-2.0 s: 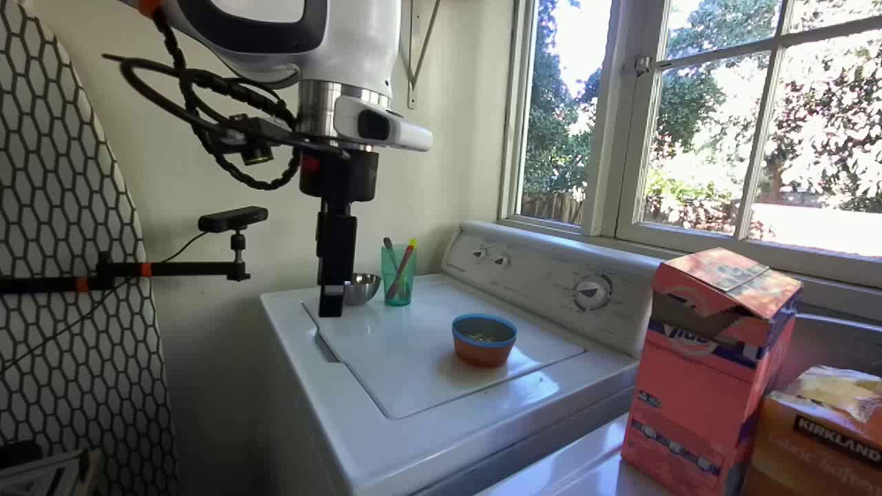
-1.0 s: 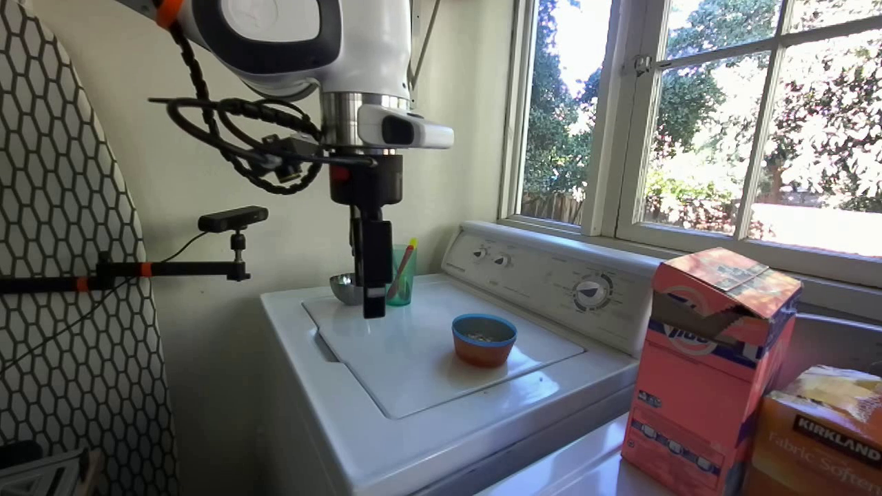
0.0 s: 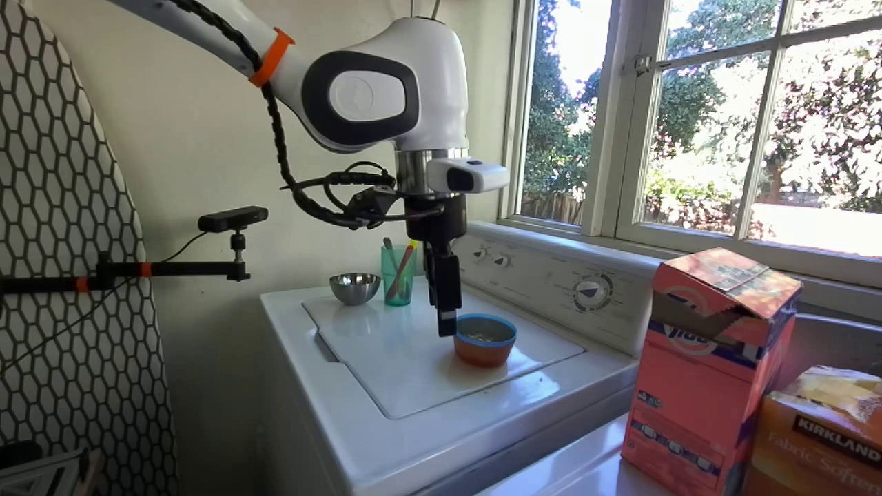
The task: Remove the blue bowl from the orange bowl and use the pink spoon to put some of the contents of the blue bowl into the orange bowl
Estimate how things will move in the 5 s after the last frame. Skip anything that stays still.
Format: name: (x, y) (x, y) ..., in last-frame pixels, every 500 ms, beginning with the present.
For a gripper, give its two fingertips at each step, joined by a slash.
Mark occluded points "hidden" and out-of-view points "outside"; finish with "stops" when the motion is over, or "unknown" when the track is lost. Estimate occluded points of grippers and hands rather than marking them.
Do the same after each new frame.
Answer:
blue bowl: (484, 338) (484, 338) (484, 338) (484, 338) (484, 338) (484, 338) (484, 338) (484, 338) (479, 335) (478, 332) (476, 315)
gripper: (449, 334)/(438, 305) (463, 335)/(454, 303) (475, 347)/(465, 320) (485, 347)/(481, 339) (494, 345)/(489, 336) (495, 336)/(486, 322) (491, 342)/(486, 333) (491, 343)/(487, 336) (489, 345)/(487, 342) (489, 341)/(488, 340) (487, 323)/(486, 322)

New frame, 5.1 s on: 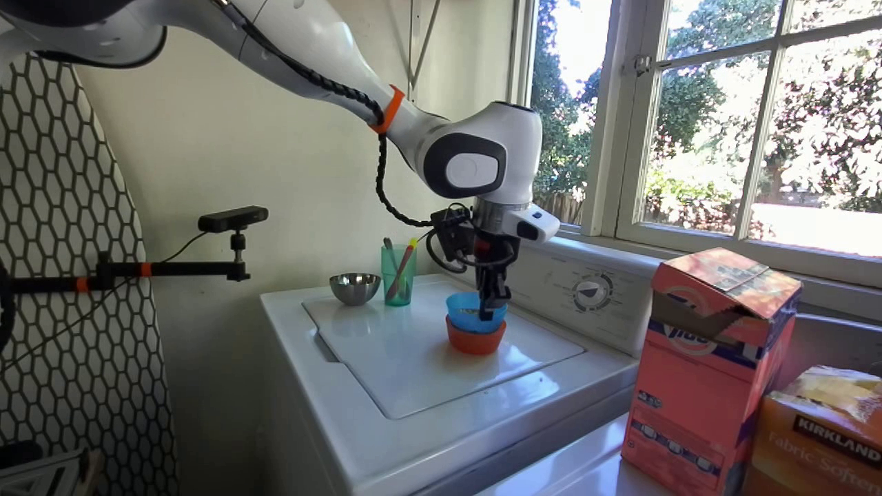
blue bowl: (475, 313) (475, 306) (485, 291) (516, 308) (509, 343) (498, 351) (496, 346) (494, 340) stops
orange bowl: (475, 332) (475, 331) (475, 331) (475, 331) (475, 331) (474, 328) (471, 321) (468, 314) stops
gripper: (486, 319)/(486, 318) (485, 313)/(485, 312) (497, 292)/(496, 291) (526, 310)/(525, 309) (512, 359)/(512, 358) (496, 367)/(496, 366) (494, 357)/(494, 355) (498, 345)/(498, 344) (492, 347)/(488, 331) (464, 286)/(446, 258) (433, 254)/(407, 230)

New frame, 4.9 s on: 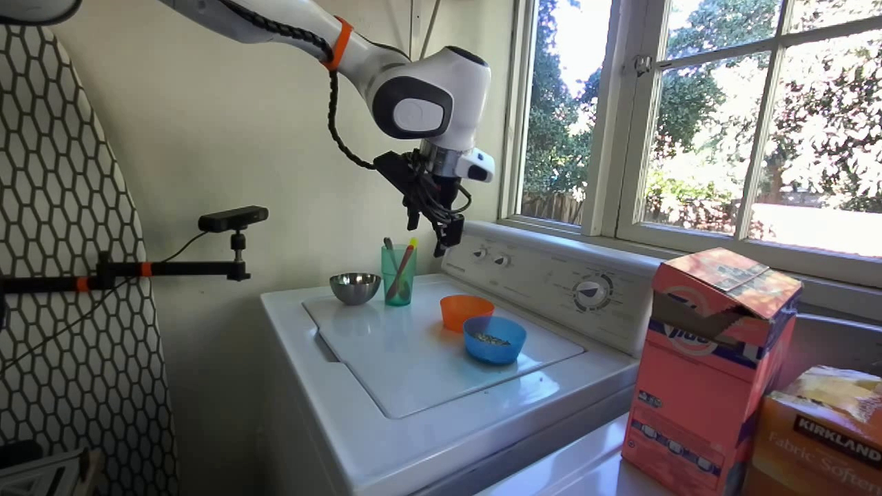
pink spoon: (400, 273) (400, 273) (400, 273) (400, 273) (400, 273) (400, 273) (400, 273) (400, 273) (400, 273) (403, 265) (419, 236)
gripper: (438, 255)/(413, 231) (422, 256)/(394, 233) (419, 256)/(389, 234) (425, 248)/(392, 233) (425, 252)/(408, 245) (419, 246)/(406, 241) (416, 243)/(406, 239) (419, 249)/(407, 245) (414, 249)/(411, 247) (414, 244)/(411, 242) (428, 211)/(425, 210)

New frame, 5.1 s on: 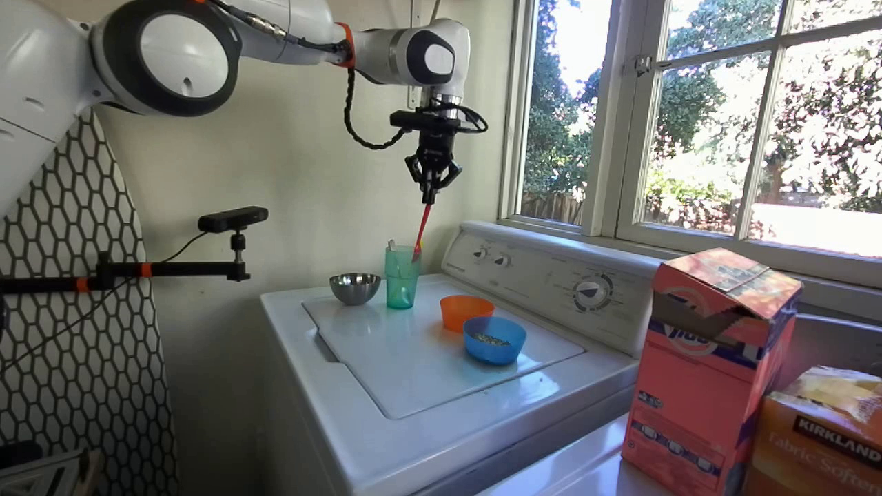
pink spoon: (422, 231) (436, 199) (463, 190) (475, 204) (478, 226) (478, 239) (490, 244) (492, 250) (494, 256) (501, 260) (497, 277)
gripper: (430, 205)/(427, 204) (441, 170)/(437, 170) (465, 157)/(462, 157) (479, 160)/(476, 161) (480, 193)/(476, 193) (478, 203)/(474, 203) (499, 212)/(496, 211) (497, 210)/(494, 209) (494, 214)/(491, 213) (508, 221)/(505, 220) (508, 239)/(505, 237)

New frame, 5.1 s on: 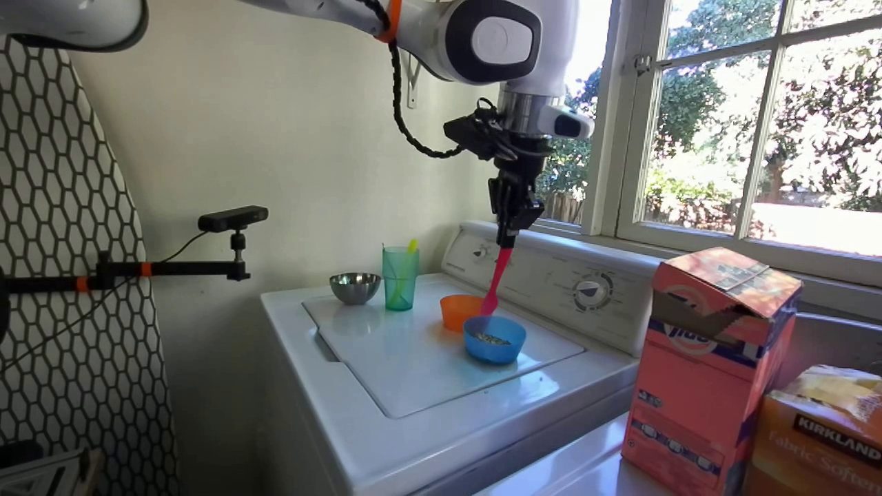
pink spoon: (496, 281) (491, 303) (495, 316) (494, 320) (490, 319) (494, 320) (498, 319) (499, 320) (500, 322) (502, 326) (502, 330)
gripper: (506, 247)/(504, 245) (502, 273)/(500, 270) (506, 292)/(504, 289) (504, 295)/(502, 291) (500, 292)/(498, 289) (506, 294)/(504, 291) (514, 287)/(512, 283) (523, 287)/(521, 282) (513, 297)/(512, 293) (515, 299)/(513, 295) (512, 319)/(510, 314)

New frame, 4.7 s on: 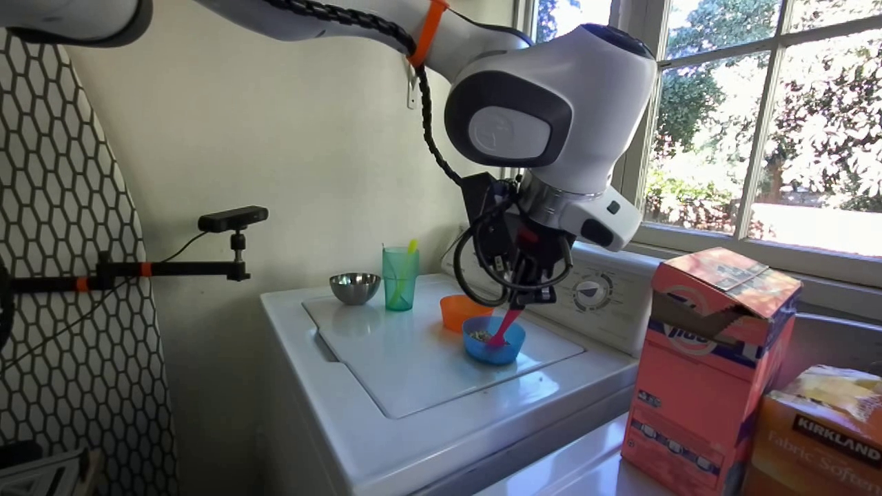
pink spoon: (503, 329) (500, 331) (495, 329) (494, 329) (493, 327) (492, 321) (495, 310) (492, 296) (486, 294) (478, 301) (464, 295)
gripper: (516, 308)/(514, 303) (508, 322)/(507, 317) (507, 325)/(506, 319) (507, 327)/(507, 322) (505, 321)/(504, 315) (506, 317)/(505, 311) (507, 306)/(506, 300) (504, 292)/(503, 286) (499, 286)/(497, 281) (492, 296)/(490, 292) (475, 280)/(471, 277)

